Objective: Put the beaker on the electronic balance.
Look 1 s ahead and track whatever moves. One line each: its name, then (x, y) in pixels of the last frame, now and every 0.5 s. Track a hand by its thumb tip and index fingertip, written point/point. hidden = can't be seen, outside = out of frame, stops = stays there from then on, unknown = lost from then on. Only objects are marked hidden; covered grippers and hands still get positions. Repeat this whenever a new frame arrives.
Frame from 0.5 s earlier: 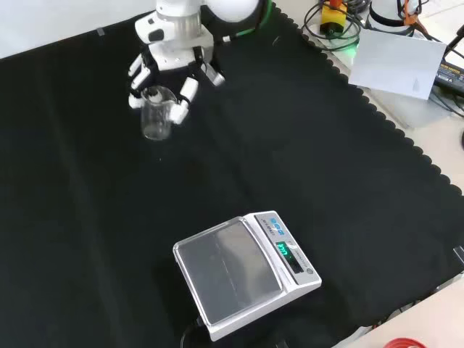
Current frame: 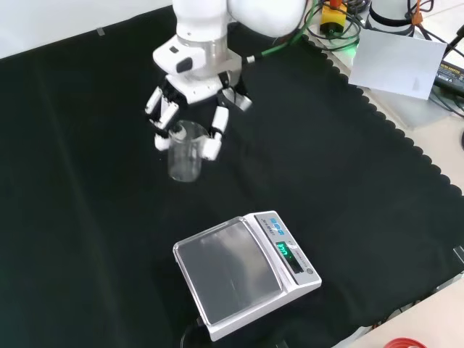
clear glass beaker: (186, 151) (213, 204) (227, 235)
white robot hand: (207, 155)/(162, 145) (235, 206)/(189, 205) (250, 236)/(202, 239)

